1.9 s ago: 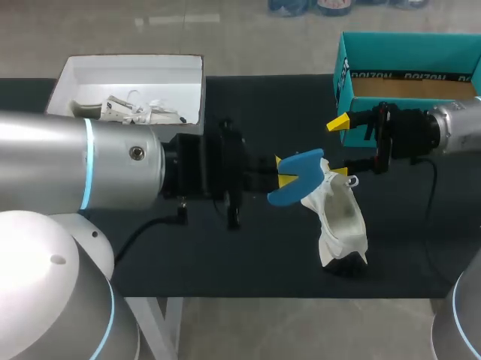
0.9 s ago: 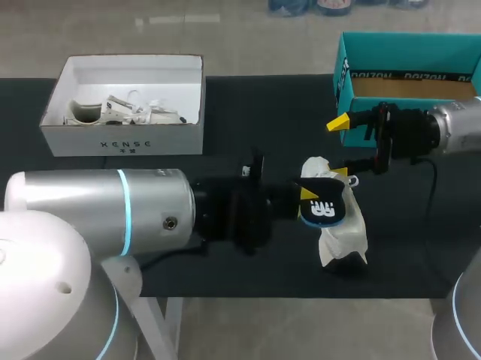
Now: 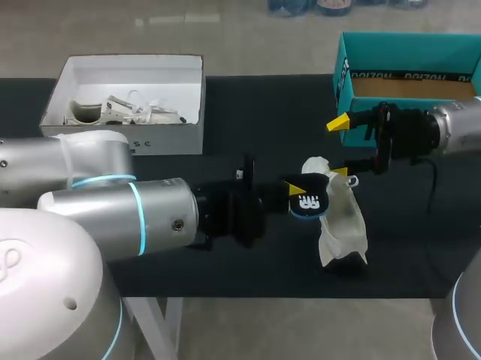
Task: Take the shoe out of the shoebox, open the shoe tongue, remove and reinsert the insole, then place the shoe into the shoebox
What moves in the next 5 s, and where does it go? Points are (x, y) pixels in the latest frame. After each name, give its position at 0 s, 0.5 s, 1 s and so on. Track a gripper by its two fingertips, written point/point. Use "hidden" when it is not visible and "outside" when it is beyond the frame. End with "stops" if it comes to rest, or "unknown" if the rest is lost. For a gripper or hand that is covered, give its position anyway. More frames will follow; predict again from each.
black and blue insole: (307, 193) (323, 182) (327, 179) (330, 175) (334, 172) (332, 167) (331, 164) (331, 170) (331, 175) stops
robot's left gripper: (301, 193)/(301, 195) (319, 176)/(319, 178) (302, 167)/(302, 169) (311, 167)/(310, 168) (329, 168)/(328, 170) (328, 170)/(328, 172) (328, 171)/(327, 176) (313, 166)/(310, 205) (279, 180)/(279, 227) (275, 182)/(276, 229) (275, 182)/(277, 229)
robot's right gripper: (328, 130)/(328, 165) (328, 130)/(328, 165) (328, 130)/(328, 165) (328, 130)/(328, 165) (328, 130)/(328, 165) (328, 141)/(328, 155) (328, 147)/(328, 149) stops

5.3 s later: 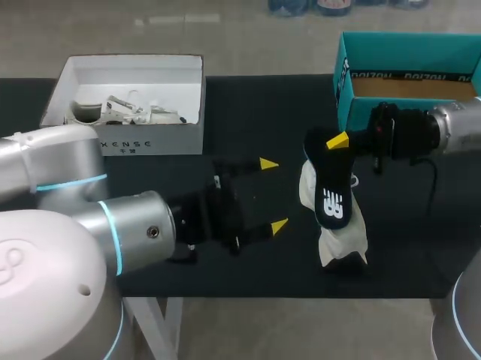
robot's left gripper: (275, 169)/(284, 217) (265, 155)/(288, 199) (258, 147)/(288, 182) (247, 134)/(281, 154) (246, 134)/(280, 154) (242, 113)/(279, 110) (228, 96)/(258, 69) (243, 109)/(276, 92) (242, 101)/(276, 106) (246, 95)/(281, 106) (256, 90)/(285, 110)

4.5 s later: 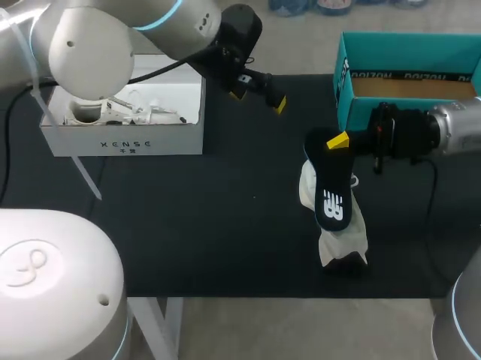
robot's left gripper: (246, 95)/(281, 106) (256, 90)/(285, 110) (262, 86)/(271, 115) (270, 82)/(268, 112) (290, 78)/(266, 109) (308, 101)/(267, 124) (313, 99)/(267, 115) (314, 98)/(269, 114) (314, 98)/(269, 114) (314, 98)/(269, 114) (304, 125)/(258, 141)

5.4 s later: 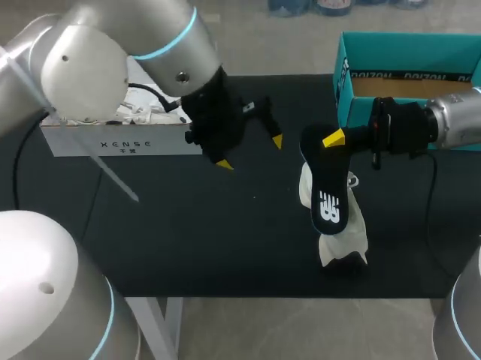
robot's left gripper: (276, 146)/(234, 165) (252, 150)/(219, 175) (243, 150)/(221, 179) (241, 148)/(224, 178) (251, 158)/(244, 185) (287, 156)/(283, 182) (323, 151)/(316, 180) (323, 156)/(315, 185) (316, 159)/(309, 188) (319, 165)/(315, 178) (321, 166)/(320, 168)

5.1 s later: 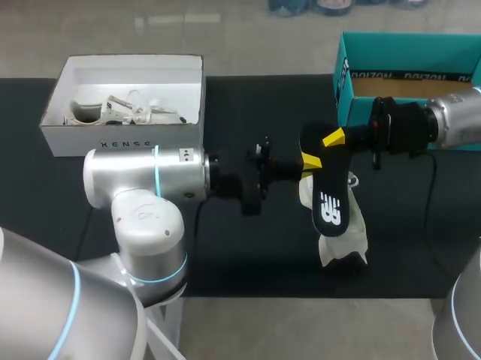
black and blue insole: (328, 176) (317, 181) (307, 185) (290, 190) (272, 195) (271, 200) (274, 198) (276, 195) stops
robot's left gripper: (320, 166)/(320, 167) (314, 170)/(314, 172) (300, 174)/(300, 176) (283, 178)/(282, 180) (262, 183)/(262, 185) (264, 189)/(263, 191) (267, 185)/(267, 187) stops
robot's right gripper: (324, 144)/(324, 147) (345, 134)/(348, 161) (396, 142)/(402, 163) (396, 148)/(407, 160) (412, 194)/(413, 180) (420, 210)/(412, 177) (448, 232)/(428, 185) (449, 233)/(427, 185) (449, 233)/(427, 185) (449, 233)/(427, 185) (468, 224)/(445, 175)

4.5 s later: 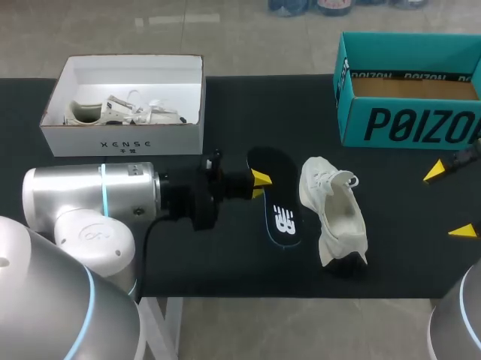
black and blue insole: (277, 194) (277, 194) (277, 194) (277, 194) (277, 194) (277, 194) (277, 194) (278, 196) (285, 205) (307, 221) (333, 232)
robot's left gripper: (270, 183)/(269, 184) (270, 183)/(269, 184) (270, 183)/(269, 184) (270, 183)/(269, 184) (270, 183)/(269, 184) (270, 183)/(269, 184) (270, 183)/(269, 184) (270, 183)/(269, 184) (276, 193)/(276, 194) (298, 217)/(297, 219) (326, 225)/(326, 227)
robot's right gripper: (449, 233)/(427, 185) (468, 224)/(445, 175) outside outside outside outside outside outside stops

